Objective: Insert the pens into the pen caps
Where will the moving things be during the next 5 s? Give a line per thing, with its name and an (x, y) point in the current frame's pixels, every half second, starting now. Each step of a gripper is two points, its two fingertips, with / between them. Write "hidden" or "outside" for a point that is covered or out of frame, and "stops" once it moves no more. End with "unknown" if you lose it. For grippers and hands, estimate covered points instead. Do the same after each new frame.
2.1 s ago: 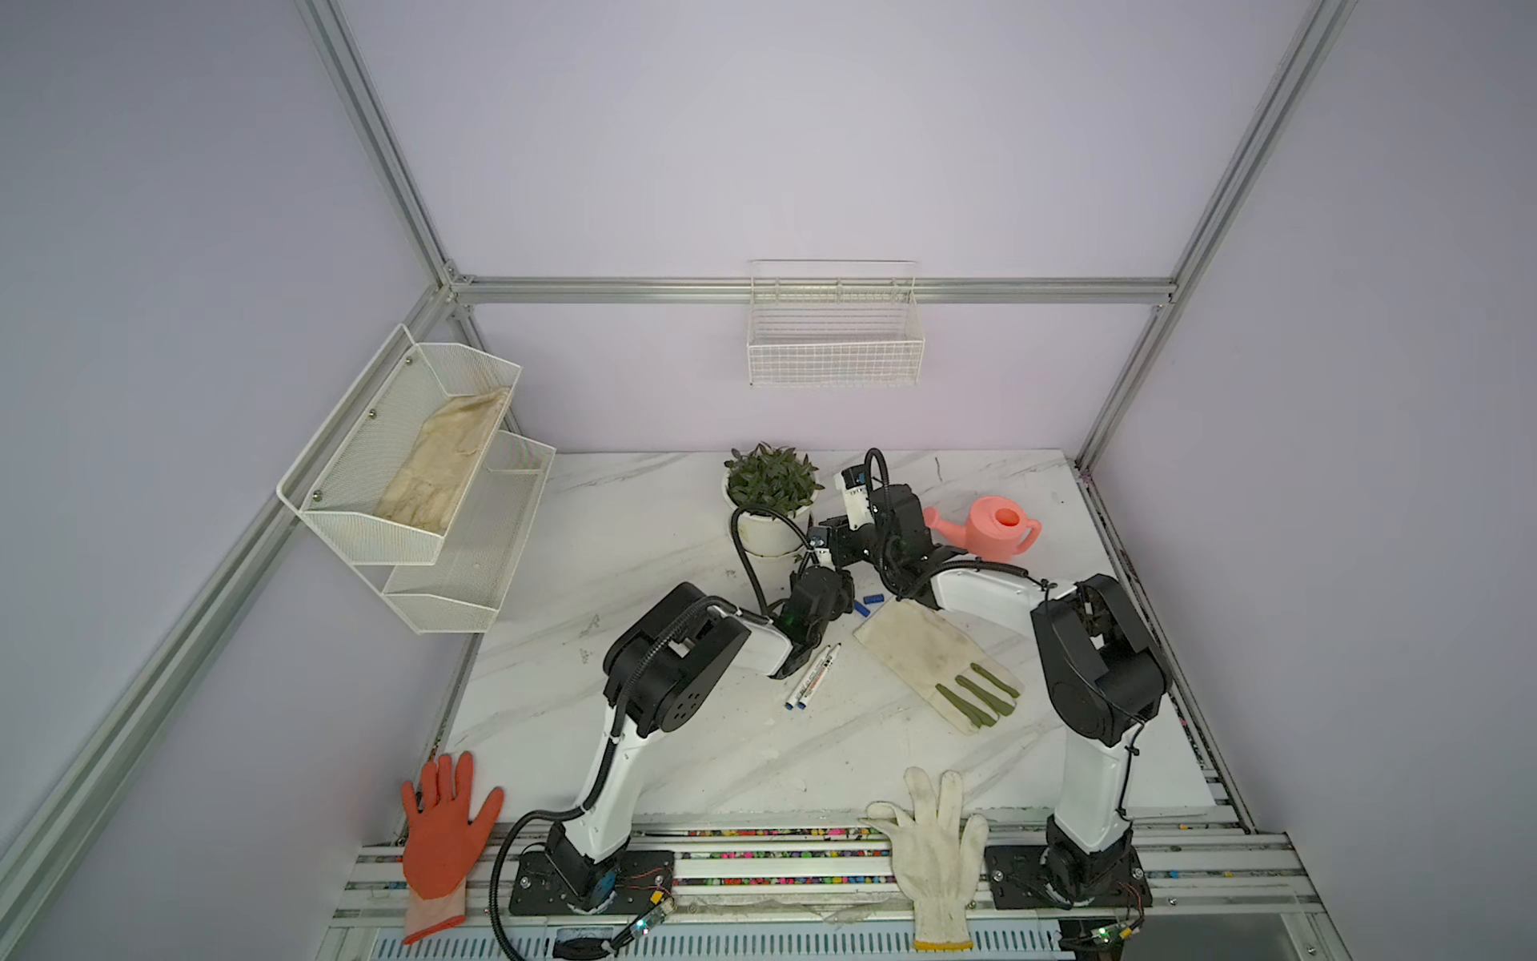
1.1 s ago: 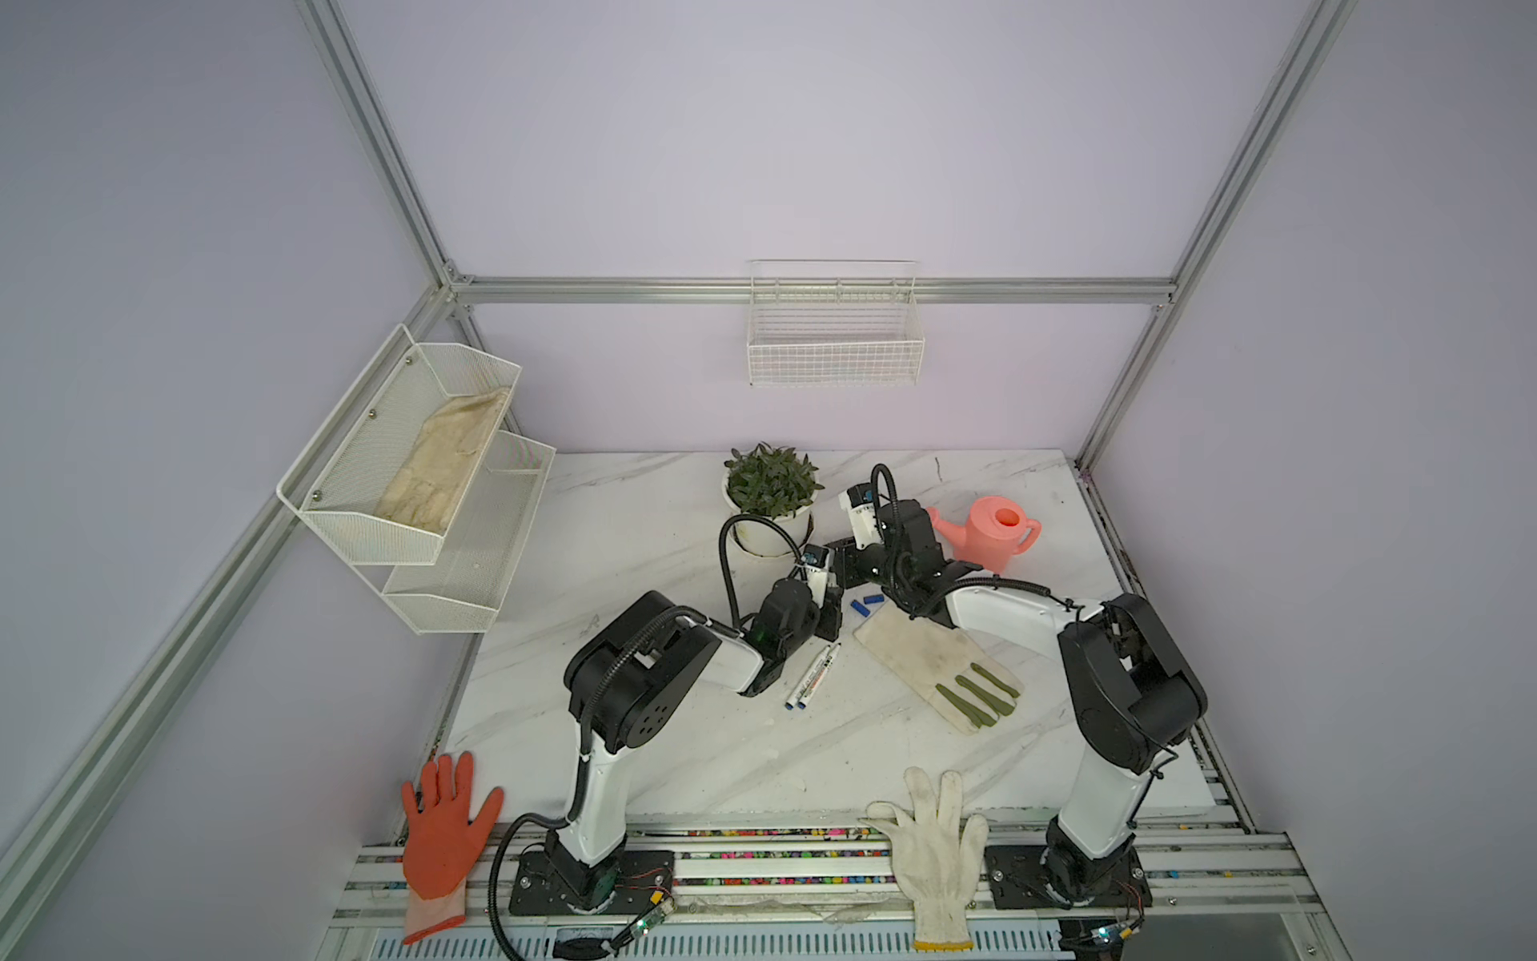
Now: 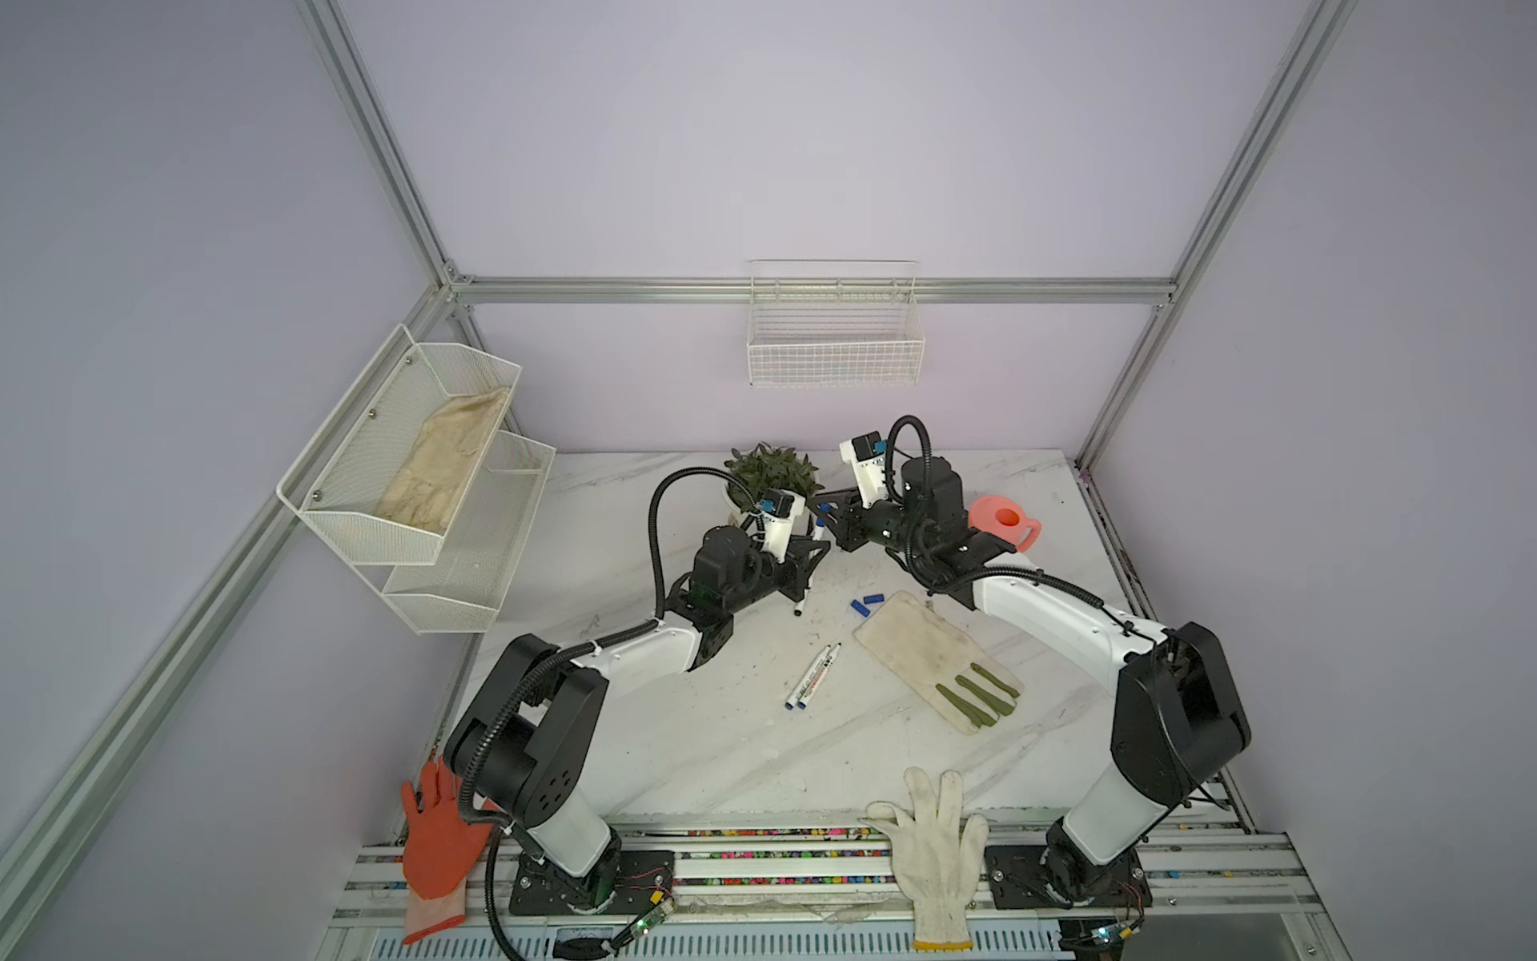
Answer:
white marker pen: (814, 543) (803, 552) (798, 555) (799, 561) (808, 577) (817, 584) (823, 579) (830, 575) (833, 572) hidden hidden
blue pen cap: (824, 512) (814, 521) hidden hidden hidden (824, 554) (829, 550) (835, 547) (838, 545) hidden hidden
robot's left gripper: (818, 534)/(822, 536) (800, 541)/(805, 544) (798, 553)/(803, 554) (803, 533)/(807, 535) (813, 543)/(817, 546) (821, 576)/(825, 578) (797, 550)/(801, 551) (817, 562)/(821, 563) (834, 568)/(838, 569) (834, 580)/(838, 582) (826, 582)/(834, 585)
robot's right gripper: (811, 514)/(816, 512) (797, 533)/(802, 530) (791, 544)/(796, 542) (800, 520)/(804, 518) (814, 530)/(818, 529) (819, 556)/(823, 556) (828, 552)/(842, 553) (871, 521)/(887, 524) (876, 530)/(891, 535) stops

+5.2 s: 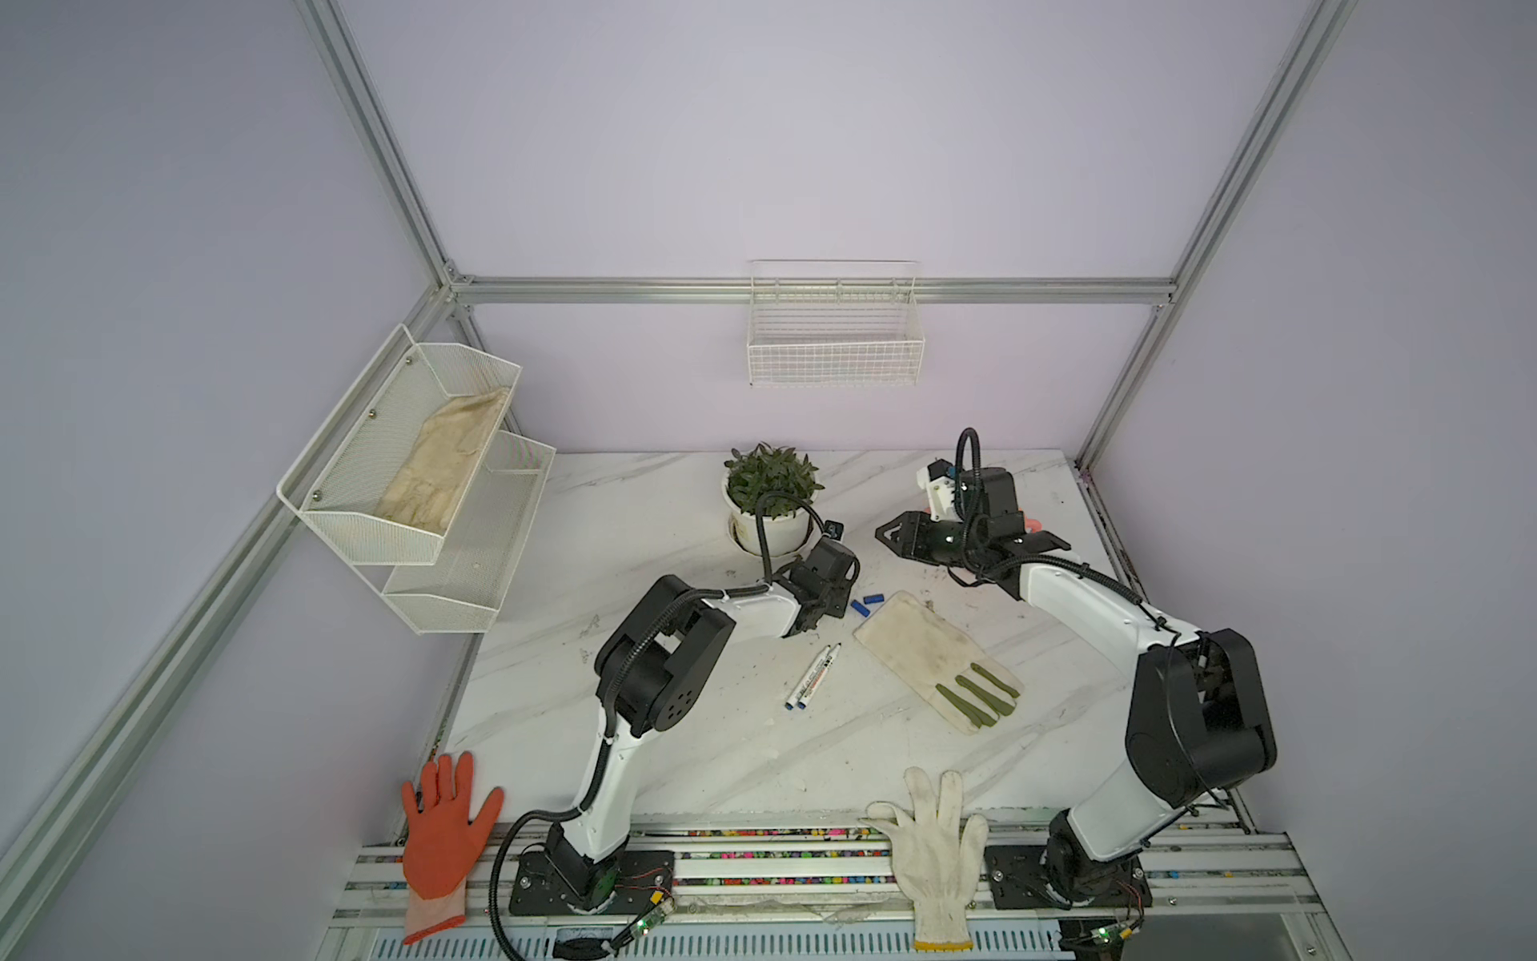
white marker pen: (807, 675) (807, 675) (807, 675) (807, 675) hidden hidden hidden hidden (826, 577) (832, 566) (838, 557)
robot's left gripper: (822, 581)/(833, 584) (819, 564)/(835, 569) (811, 625)/(829, 635) (813, 658)/(830, 669) (802, 661)/(818, 672) (793, 673)/(809, 683) (795, 678)/(802, 683) (801, 639)/(805, 640) (827, 581)/(831, 583) (839, 572)/(843, 573) (839, 567)/(853, 572)
robot's right gripper: (879, 530)/(893, 535) (881, 533)/(895, 537) (881, 533)/(895, 537) (881, 533)/(895, 538) (881, 533)/(895, 538) (881, 533)/(895, 538) (881, 533)/(895, 538) (879, 534)/(892, 538) (841, 539)/(855, 541) (833, 547)/(840, 548) (832, 546)/(836, 547)

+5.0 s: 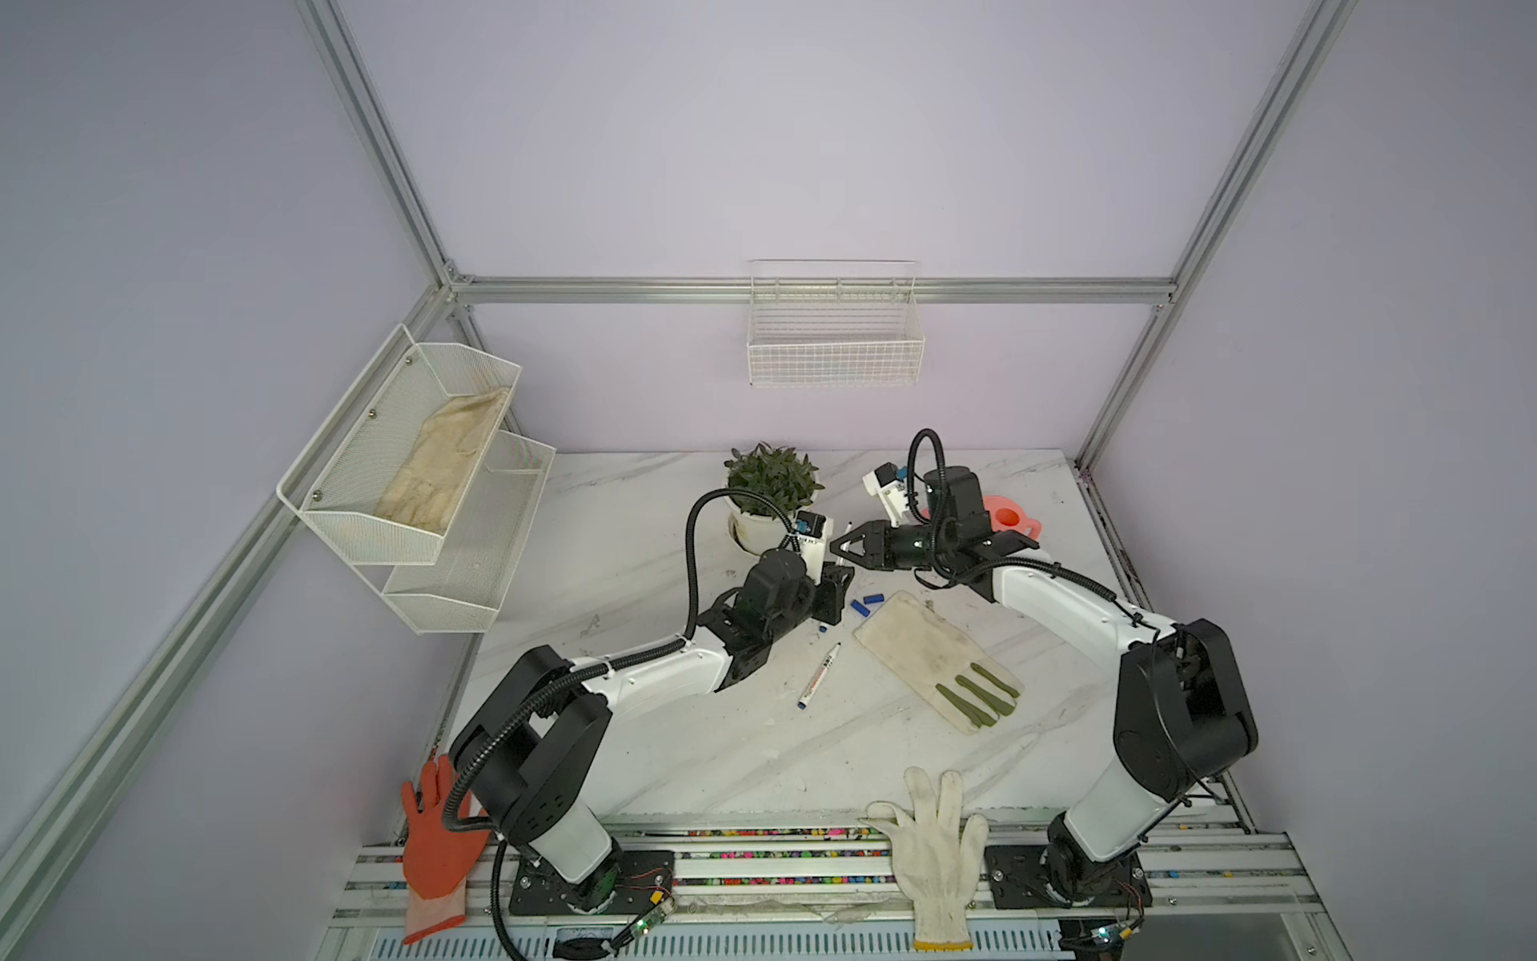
white marker pen: (838, 557) (840, 553) (826, 543) (800, 532) (791, 530) (786, 529) stops
robot's left gripper: (839, 567)/(853, 572) (850, 563)/(860, 566) (847, 561)/(851, 562) (803, 545)/(808, 545) (800, 548)/(806, 548) stops
robot's right gripper: (832, 546)/(836, 547) (833, 544)/(837, 545) (834, 541)/(844, 543) (868, 557)/(886, 562) (876, 602)/(898, 602) (872, 600)/(895, 597) (863, 586)/(887, 581) (861, 581)/(878, 577) (883, 579)/(900, 580) (878, 576)/(904, 580) (890, 578)/(914, 575)

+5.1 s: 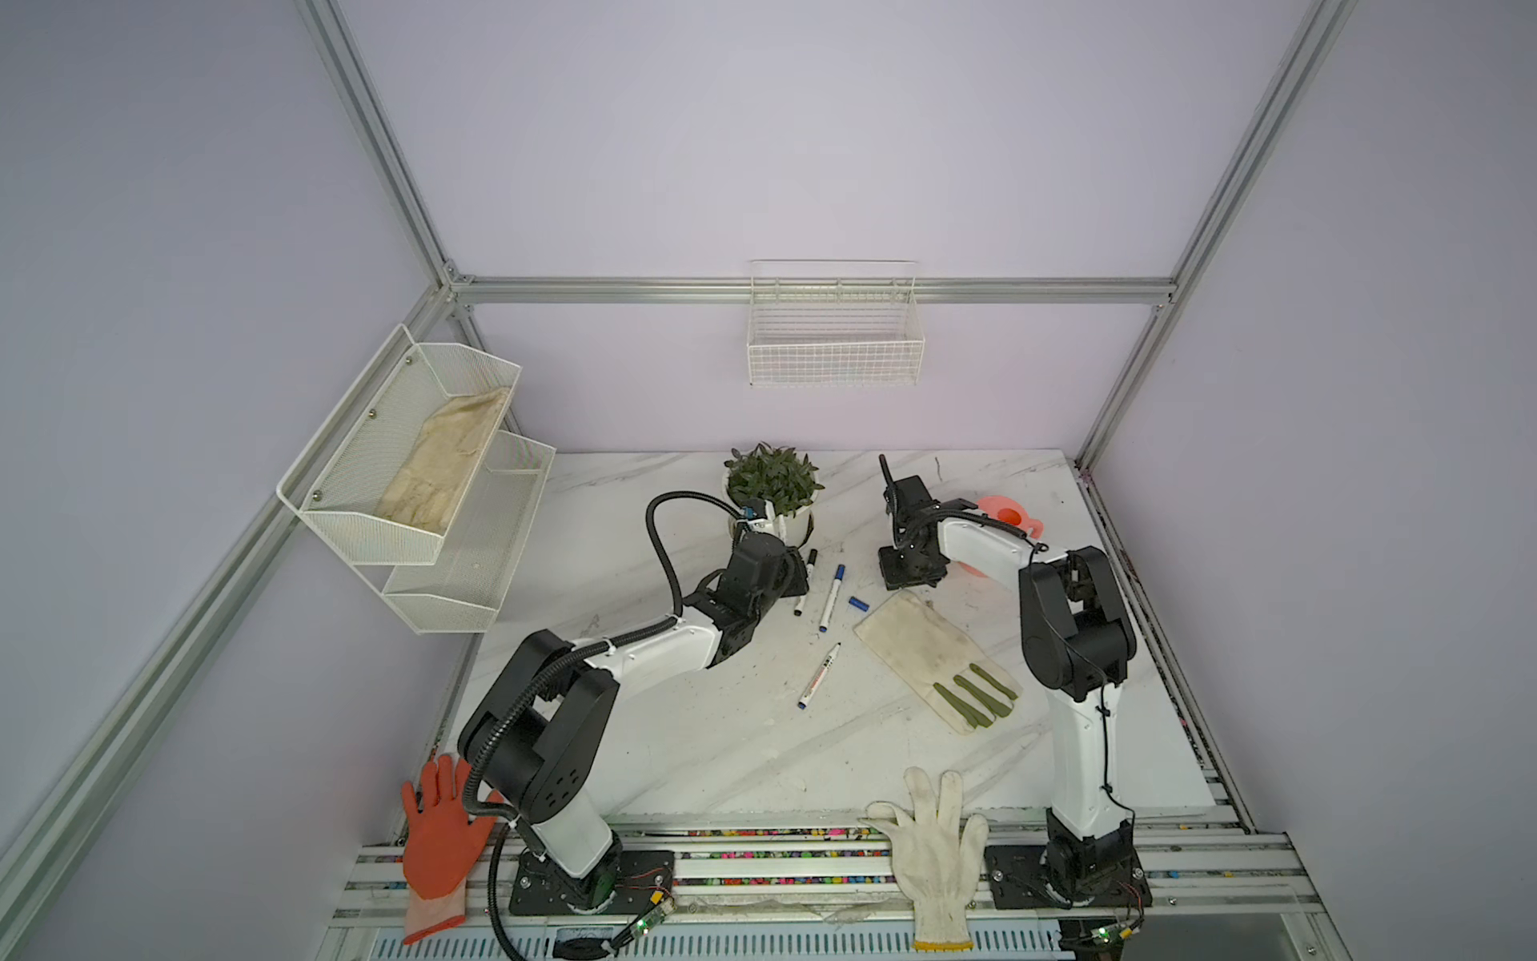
white marker pen: (778, 531) (780, 531) (796, 538) (835, 570) (842, 571) (846, 569) (847, 566) (845, 553) (845, 536) stops
robot's left gripper: (791, 554)/(795, 553) (791, 554)/(796, 553) (804, 560)/(809, 560) (842, 586)/(847, 587) (849, 585)/(854, 586) (853, 585)/(857, 586) (852, 581)/(857, 583) (853, 565)/(857, 567) (855, 543)/(859, 545) stops
robot's right gripper: (888, 580)/(912, 576) (884, 579)/(900, 575) (878, 570)/(883, 570) (863, 515)/(866, 516) (851, 526)/(855, 527) (851, 522)/(855, 522) (850, 523)/(853, 523) (849, 519)/(852, 519) (851, 505)/(855, 505) stops

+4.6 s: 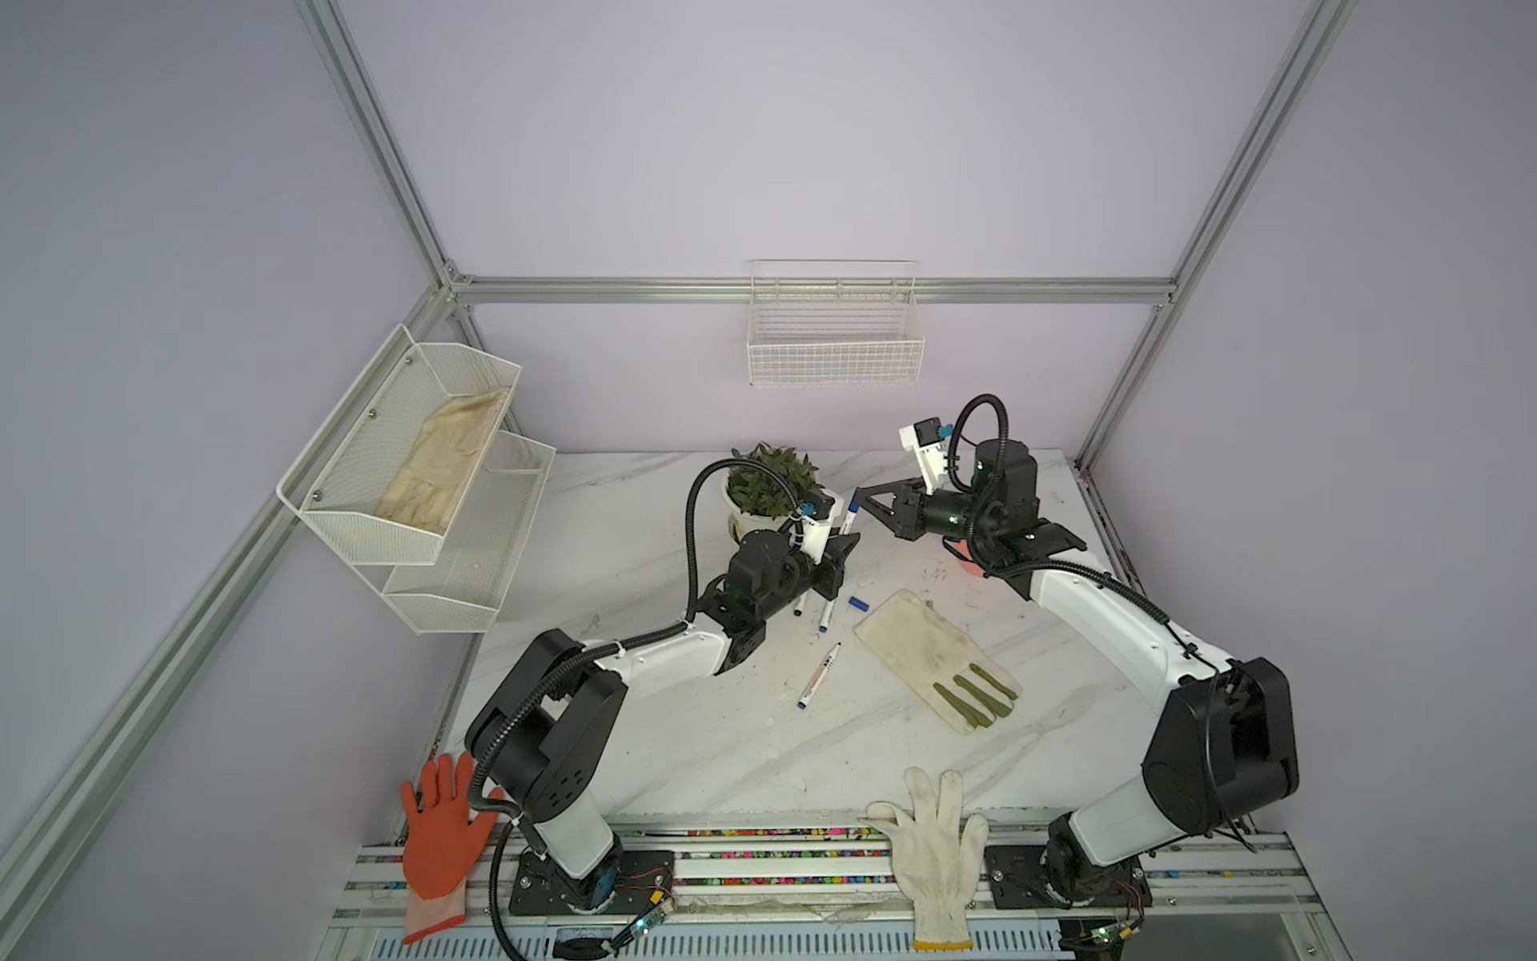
white marker pen: (845, 529) (841, 533) (826, 538) (826, 533) (767, 442) (708, 351) (785, 461) (807, 545) (816, 586) hidden hidden
white marker pen: (819, 675) (819, 675) (819, 675) (819, 675) (806, 691) (792, 706) (764, 706) stops
blue pen cap: (855, 505) (848, 509) (836, 512) (831, 512) (756, 420) (682, 329) (776, 432) (807, 519) (821, 560) hidden hidden
robot's left gripper: (851, 528)/(856, 531) (850, 535)/(855, 538) (827, 537)/(832, 540) (835, 537)/(840, 539) (818, 533)/(823, 535) (734, 335)/(741, 337) (800, 453)/(805, 455) (815, 550)/(820, 552) (820, 593)/(825, 595) (816, 608)/(821, 610) (809, 596)/(814, 597)
robot's right gripper: (854, 503)/(857, 502) (849, 508)/(852, 506) (832, 521)/(835, 520) (829, 518)/(833, 517) (818, 519)/(823, 517) (854, 657)/(855, 656) (849, 613)/(850, 612) (889, 529)/(890, 529) (914, 519)/(915, 519) stops

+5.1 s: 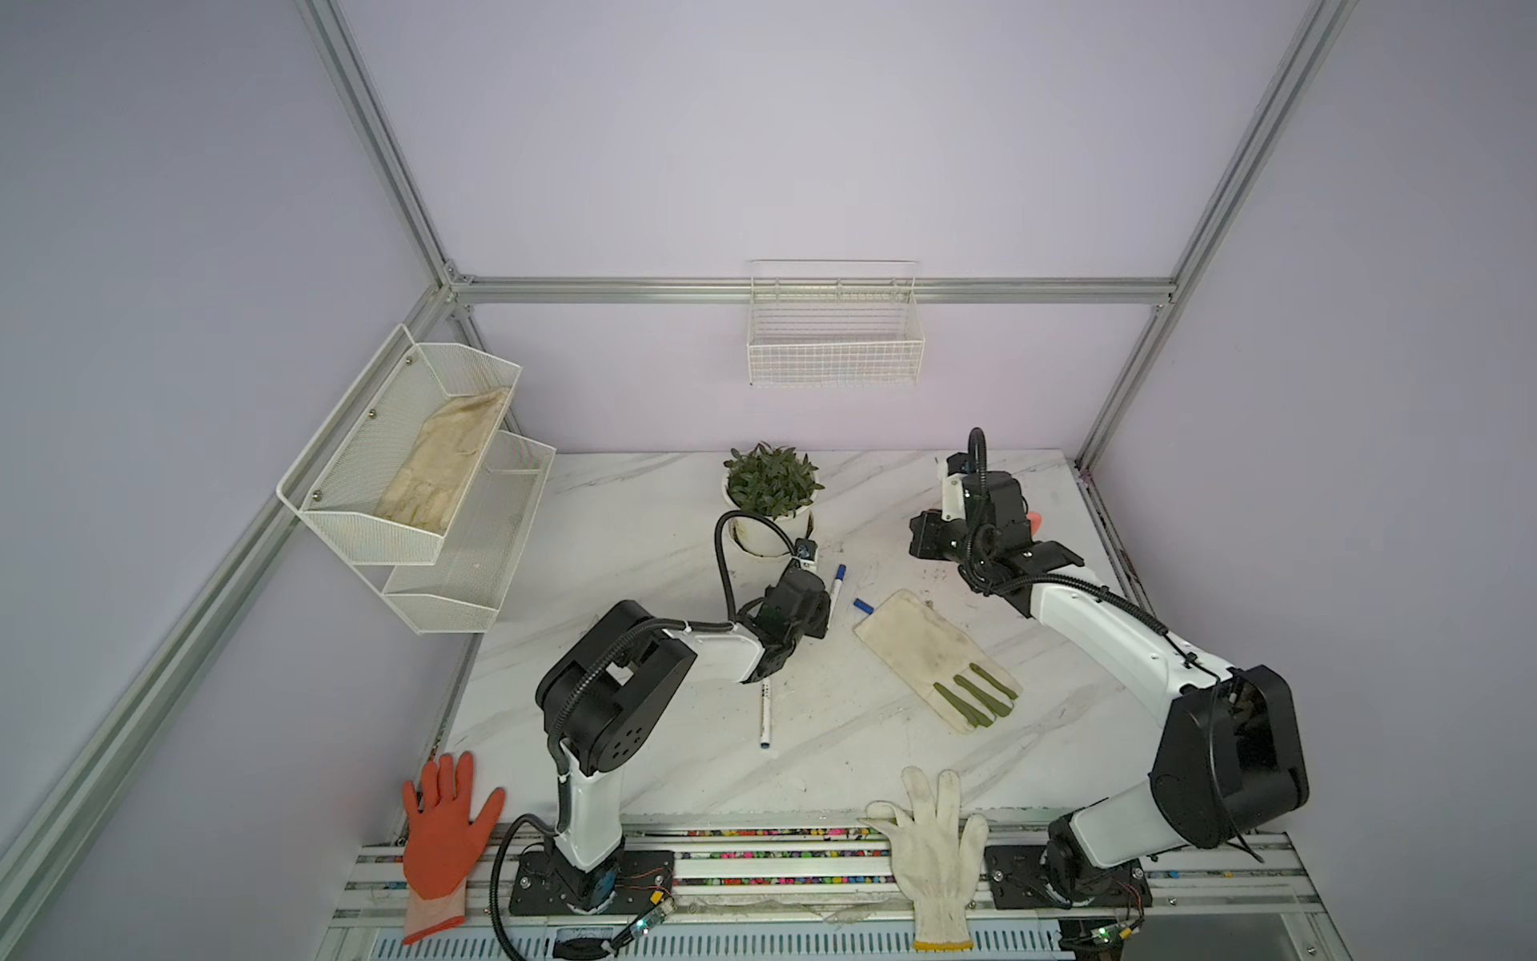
white marker pen: (766, 709) (768, 709) (768, 709) (768, 709) (768, 709) (768, 709) (782, 671) (798, 624) (814, 577) stops
robot's left gripper: (809, 592)/(814, 594) (818, 592)/(823, 593) (810, 595)/(822, 599) (810, 569)/(827, 574) (764, 661)/(796, 672) (755, 704)/(779, 711) (772, 695)/(774, 696) (811, 598)/(813, 599) (820, 581)/(822, 582) (825, 576)/(828, 577) (819, 584)/(834, 590)
robot's right gripper: (913, 522)/(914, 522) (910, 524)/(911, 524) (909, 525)/(910, 525) (909, 526)/(910, 526) (906, 528)/(907, 529) (905, 524)/(905, 524) (901, 526)/(901, 526) (830, 542)/(847, 540) (813, 541)/(827, 539) stops

